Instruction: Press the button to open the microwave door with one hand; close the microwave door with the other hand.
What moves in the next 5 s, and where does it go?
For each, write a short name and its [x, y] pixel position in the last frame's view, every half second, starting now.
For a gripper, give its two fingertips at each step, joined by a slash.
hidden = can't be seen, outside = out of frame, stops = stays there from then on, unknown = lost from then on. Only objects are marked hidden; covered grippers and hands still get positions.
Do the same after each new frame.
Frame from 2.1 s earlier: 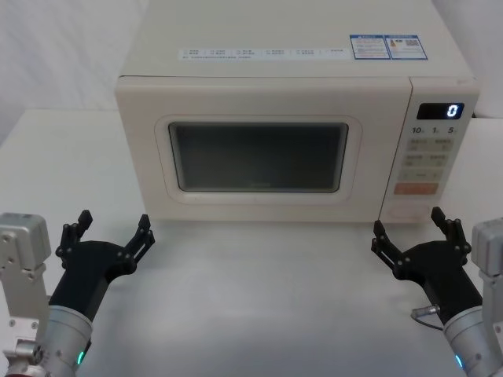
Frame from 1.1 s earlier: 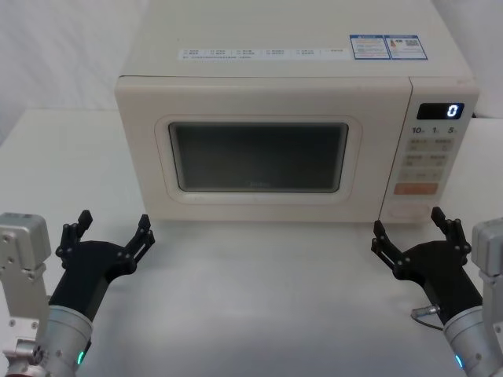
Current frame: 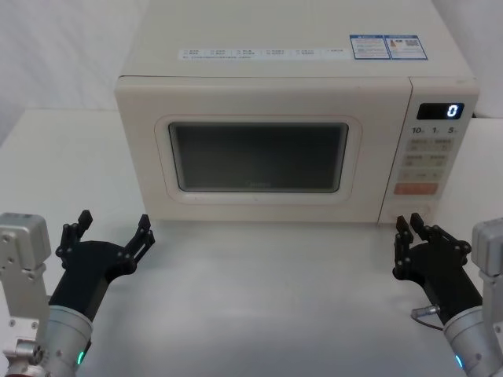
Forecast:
right black gripper: [400, 218]/[415, 214] [404, 218]/[412, 216] [406, 218]/[412, 217] [406, 218]/[412, 217] [406, 218]/[412, 217] [404, 215]/[411, 214] [403, 213]/[410, 212] [403, 213]/[409, 213] [402, 214]/[409, 213] [402, 211]/[408, 211] [405, 209]/[411, 209]

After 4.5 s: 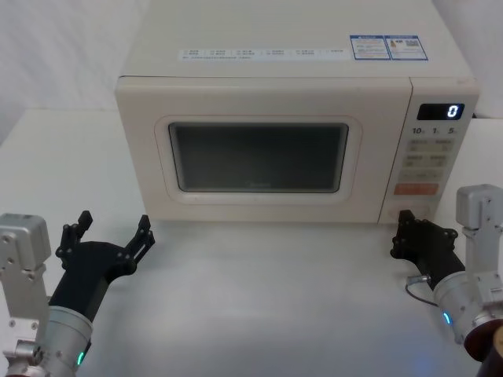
cream microwave door with window: [263, 150] [263, 150] [263, 150] [266, 170] [231, 213] [190, 229] [160, 229] stops
right black gripper: [402, 211]/[408, 210] [405, 209]/[411, 208] [404, 207]/[411, 207] [402, 206]/[409, 206] [403, 206]/[411, 206] [405, 208]/[412, 208] [409, 211]/[415, 211] [438, 205]/[444, 205] [466, 199]/[473, 199] [469, 198]/[485, 195] [468, 197]/[494, 193]

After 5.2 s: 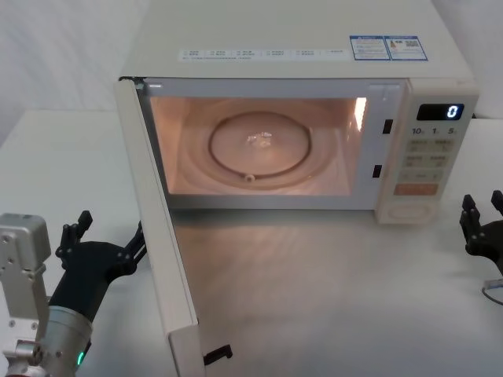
cream microwave door with window: [160, 229] [160, 229] [160, 229] [160, 229] [160, 229] [160, 229] [160, 229] [160, 229] [160, 229] [160, 229] [199, 225]
left black gripper: [86, 212]/[145, 216] [86, 212]/[145, 216] [86, 212]/[145, 216] [88, 212]/[144, 216] [95, 212]/[136, 215] [106, 214]/[124, 216] [107, 214]/[113, 215] [98, 208]/[104, 208] [88, 201]/[95, 202] [91, 175]/[98, 177] [138, 168]/[145, 172]
right black gripper: [468, 196]/[497, 192] [458, 198]/[501, 190] [452, 200]/[501, 188] stops

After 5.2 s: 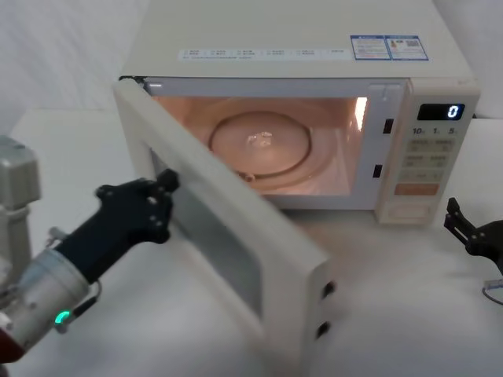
cream microwave door with window: [226, 223] [263, 193] [266, 184] [268, 175] [267, 165] [265, 156] [263, 152] stops
left black gripper: [168, 170]/[175, 174] [270, 175]/[277, 180] [324, 172]/[330, 177] [333, 148]/[339, 153] [339, 121]/[345, 125] [341, 97]/[348, 101] [340, 91]/[346, 95] [336, 90]/[343, 93] [359, 113]/[366, 117] [292, 117]/[299, 121] [203, 145]/[210, 147]

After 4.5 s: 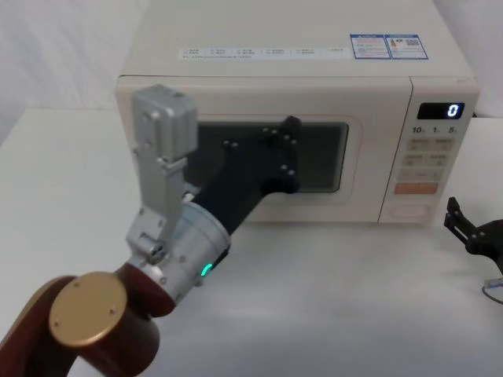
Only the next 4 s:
left black gripper: [292, 117]/[299, 121] [203, 145]/[210, 147] [126, 171]/[133, 172] [101, 192]/[108, 193] [89, 210]/[96, 211] [104, 218]/[110, 218] [102, 217]/[109, 217] [92, 214]/[120, 214] [82, 213]/[130, 215]

